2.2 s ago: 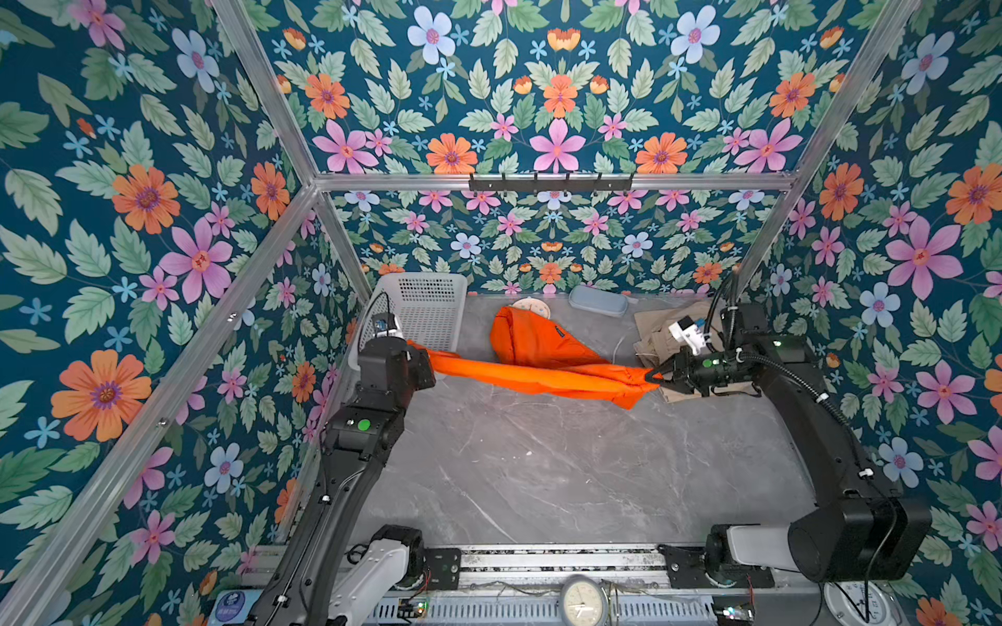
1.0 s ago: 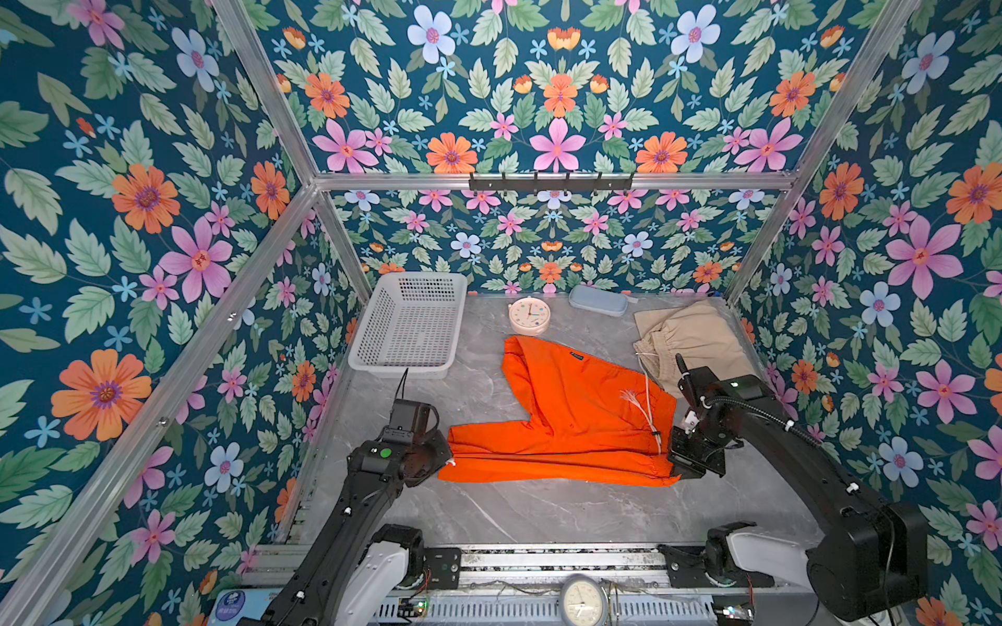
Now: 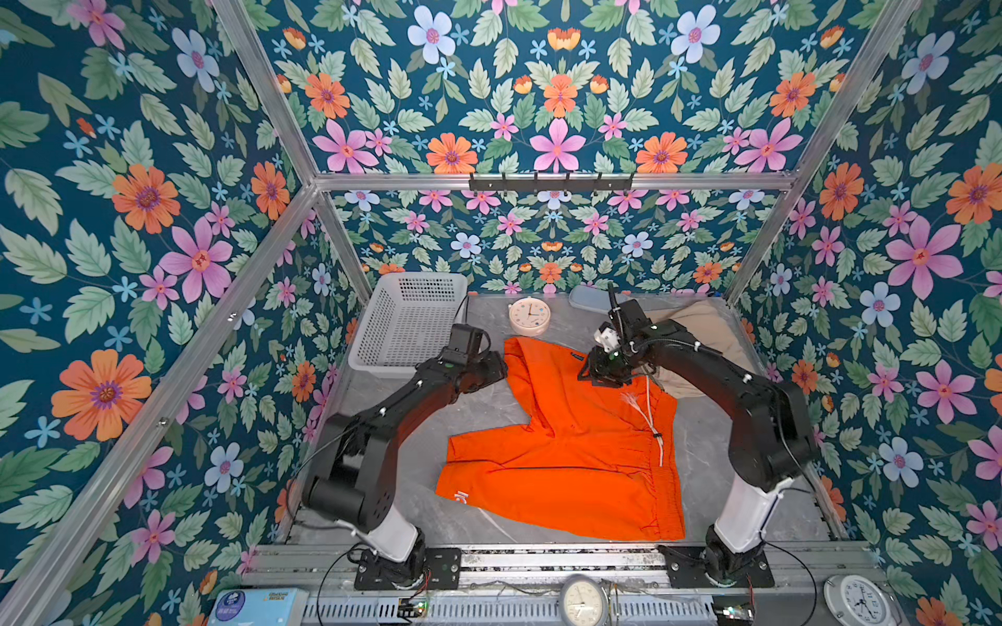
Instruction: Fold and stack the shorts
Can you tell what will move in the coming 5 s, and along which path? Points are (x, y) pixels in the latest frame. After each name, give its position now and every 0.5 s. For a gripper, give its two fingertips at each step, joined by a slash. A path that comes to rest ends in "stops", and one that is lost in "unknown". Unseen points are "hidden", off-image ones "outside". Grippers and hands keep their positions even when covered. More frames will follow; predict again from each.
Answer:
orange shorts: (579, 449) (579, 449) (578, 448) (575, 444) (574, 443) (571, 440) (566, 433) stops
robot's left gripper: (486, 375)/(505, 367) (508, 363)/(519, 358) (493, 365)/(493, 365) (459, 402)/(473, 397) (516, 383)/(528, 380) (512, 402)/(523, 400) (477, 390)/(493, 386) (512, 401)/(527, 399) (485, 395)/(503, 391) (453, 459)/(470, 442) (435, 482)/(450, 458)
robot's right gripper: (580, 377)/(593, 382) (549, 353)/(559, 357) (556, 357)/(566, 361) (552, 355)/(563, 359) (563, 356)/(575, 360) (580, 376)/(590, 382) (579, 353)/(591, 359) (575, 378)/(587, 384) (590, 369)/(603, 376) (619, 418)/(634, 428) (644, 444)/(662, 458)

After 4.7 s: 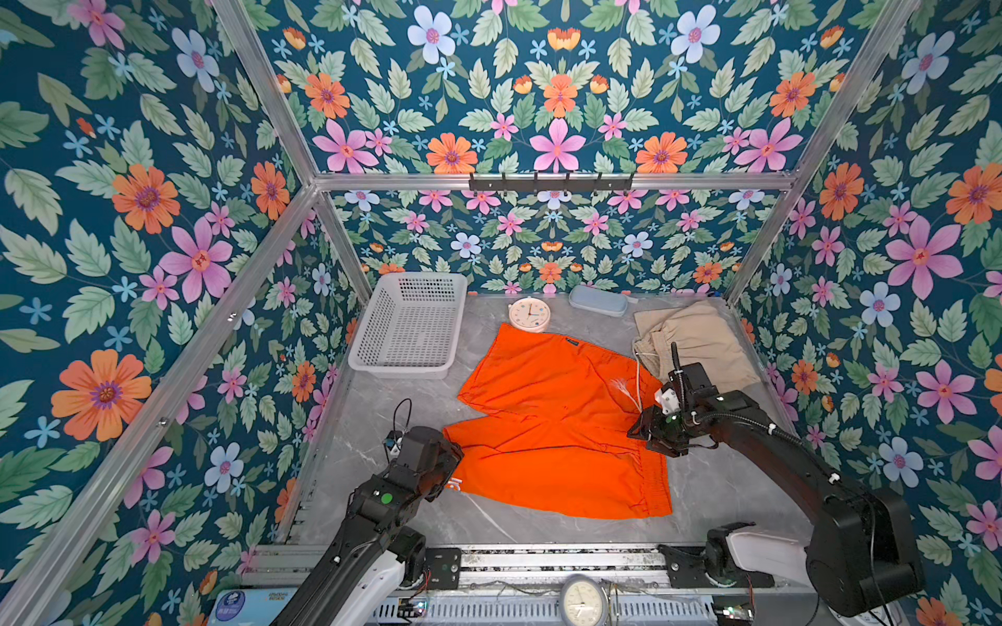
orange shorts: (565, 430) (565, 430) (565, 430) (565, 430) (565, 430) (560, 414) (555, 398) (552, 390) stops
robot's left gripper: (445, 469)/(459, 448) (432, 486)/(447, 462) (431, 497)/(446, 474) (436, 484)/(452, 465) (440, 480)/(448, 470) (442, 452)/(442, 452) (435, 389)/(436, 389) (454, 340)/(454, 340) (467, 324)/(468, 324) (484, 319)/(487, 318) (478, 320)/(497, 317)
robot's right gripper: (627, 434)/(644, 445) (651, 452)/(669, 470) (655, 486)/(676, 506) (651, 493)/(671, 514) (649, 497)/(670, 519) (658, 485)/(659, 487) (664, 438)/(665, 439) (656, 402)/(657, 404) (654, 383)/(655, 384) (653, 393)/(654, 395) (657, 362)/(669, 380)

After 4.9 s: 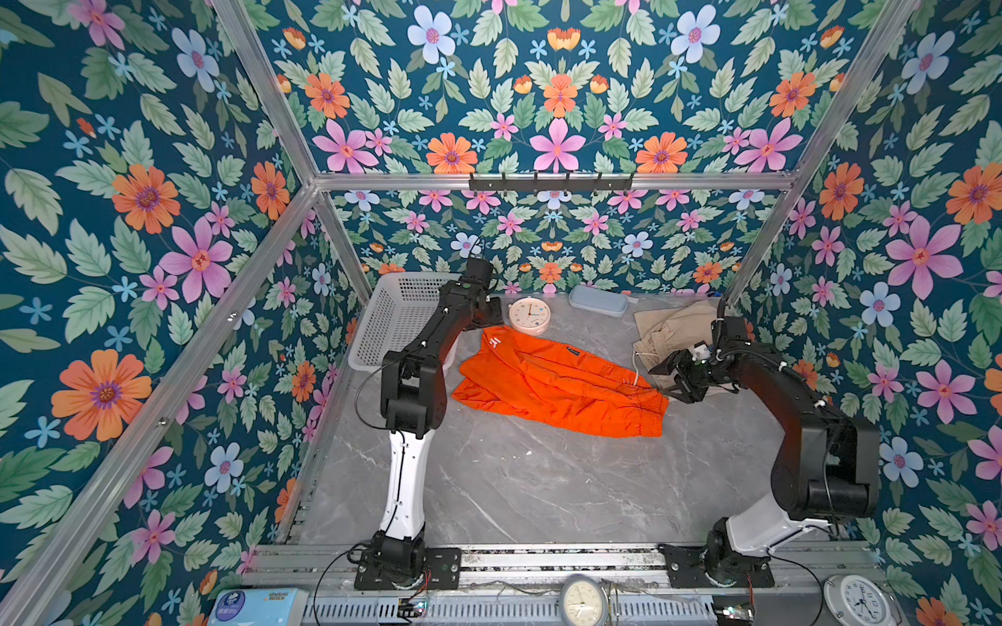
orange shorts: (551, 387) (551, 387) (549, 395) (547, 403) stops
robot's left gripper: (481, 321)/(499, 318) (476, 374)/(491, 371) (472, 404)/(486, 400) (462, 438)/(477, 433) (461, 440)/(476, 434) (461, 440)/(476, 434) (461, 440)/(476, 434) (461, 440)/(476, 434) (452, 411)/(469, 402) (440, 426)/(453, 416) (448, 409)/(449, 409)
robot's right gripper: (650, 372)/(662, 390) (626, 385)/(641, 396) (621, 414)/(637, 426) (568, 407)/(588, 401) (548, 414)/(565, 394) (550, 415)/(566, 393) (557, 425)/(571, 401) (567, 362)/(587, 348) (566, 363)/(588, 353) (553, 410)/(575, 405) (560, 409)/(583, 409)

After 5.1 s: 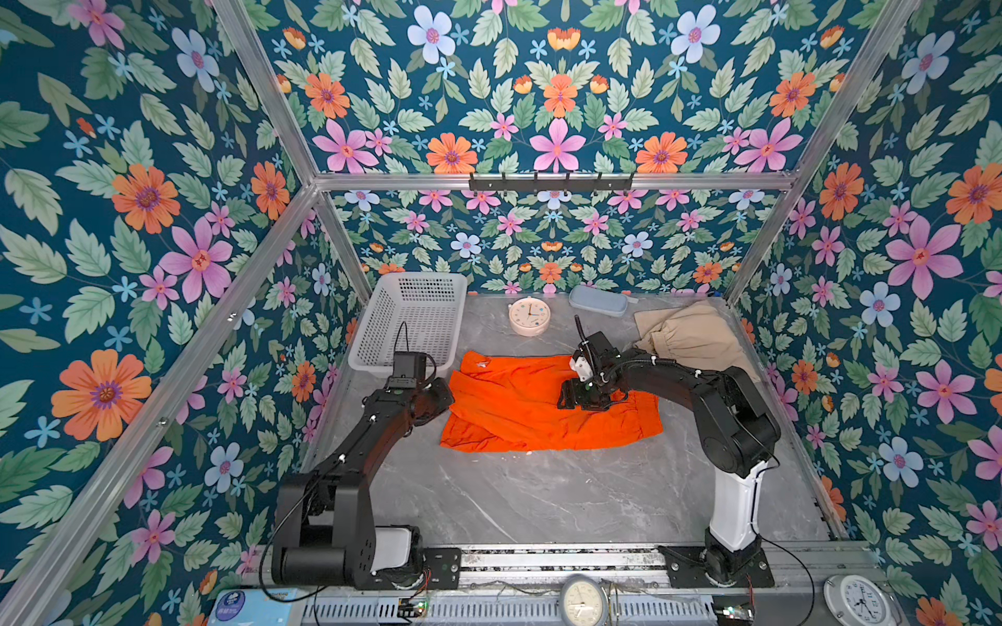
orange shorts: (546, 404) (547, 405) (547, 405) (546, 406) (541, 416) (540, 418) (540, 418) (540, 418) (541, 418) (548, 420) (572, 416)
robot's left gripper: (446, 401)/(447, 401) (440, 437)/(440, 437) (432, 425)/(446, 415) (477, 421)/(488, 415) (443, 446)/(457, 438) (485, 376)/(505, 376) (622, 407)/(633, 428) (638, 429)/(645, 453) (636, 444)/(637, 447) (644, 444)/(645, 447) (610, 408)/(616, 416)
robot's right gripper: (561, 407)/(583, 408) (560, 400)/(582, 404) (563, 384)/(586, 388) (585, 419)/(608, 427) (579, 435)/(601, 444) (630, 386)/(648, 402) (667, 408)/(676, 432) (661, 412)/(668, 439) (649, 415)/(657, 443) (635, 416)/(641, 443) (656, 398)/(659, 403)

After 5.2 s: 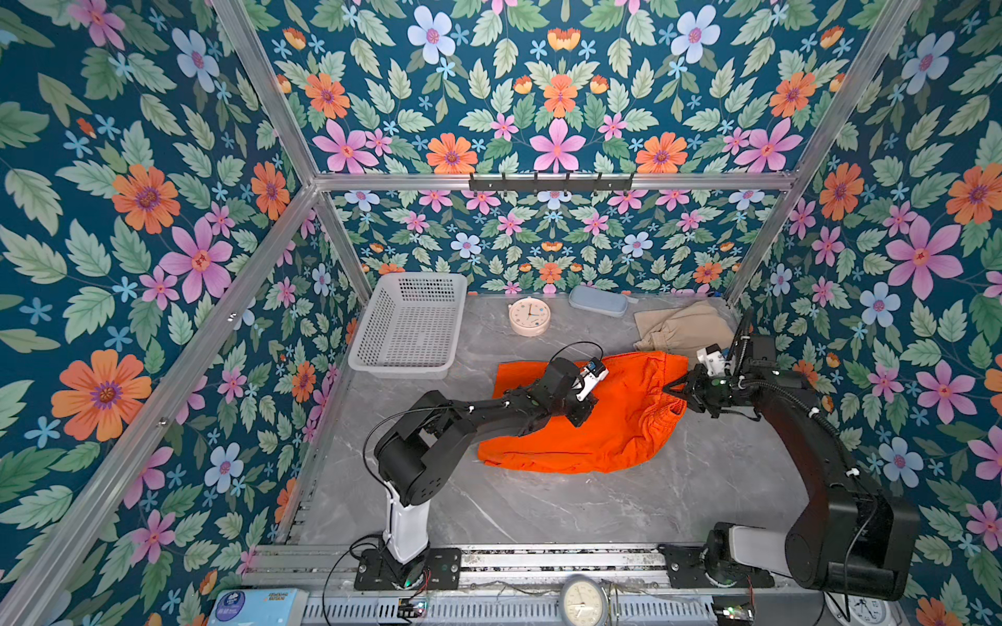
orange shorts: (584, 413) (604, 402) (603, 402) (593, 407) (587, 410) (587, 409) (587, 408) (586, 407) (582, 404) (590, 394) (619, 365)
robot's left gripper: (594, 397)/(598, 402) (629, 400)/(637, 408) (555, 378)/(569, 381) (529, 401)/(536, 400) (527, 399)/(537, 397) (521, 389)/(538, 385) (530, 402)/(545, 398) (534, 398)/(548, 394) (530, 403)/(549, 395) (540, 406)/(550, 401) (576, 376)/(585, 372)
robot's right gripper: (663, 388)/(667, 393) (664, 358)/(668, 362) (630, 356)/(637, 358) (589, 368)/(596, 368) (545, 389)/(566, 388) (601, 371)/(620, 382) (632, 401)/(646, 417) (614, 400)/(620, 416) (607, 396)/(609, 399) (611, 384)/(612, 385) (636, 341)/(637, 341)

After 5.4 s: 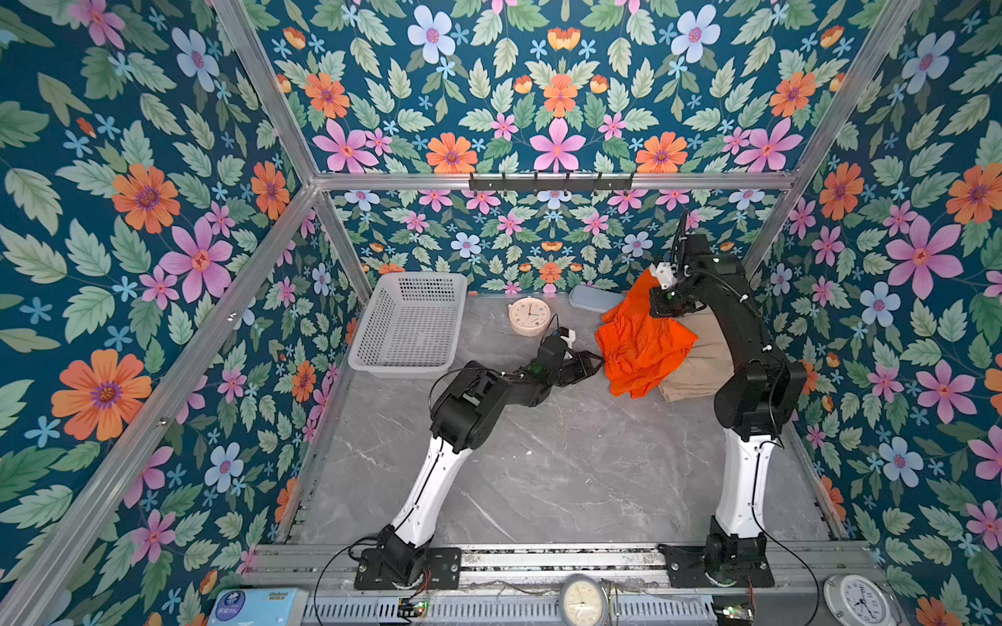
orange shorts: (643, 340) (657, 329) (669, 324) (678, 341) (689, 341) stops
robot's left gripper: (590, 365)/(602, 360) (573, 372)/(586, 366) (568, 375)/(581, 368) (567, 375)/(580, 369) (567, 377)/(581, 370) (546, 355)/(566, 350) (424, 373)/(464, 364) (386, 409)/(426, 400) (380, 384)/(419, 374) stops
robot's right gripper: (652, 313)/(653, 313) (661, 301)/(662, 301) (674, 295)/(675, 295) (693, 311)/(694, 311) (712, 330)/(722, 333) (726, 302)/(764, 311) (697, 331)/(735, 339) (657, 372)/(693, 373) (651, 364)/(686, 362) (651, 361)/(686, 358) (662, 356)/(701, 353)

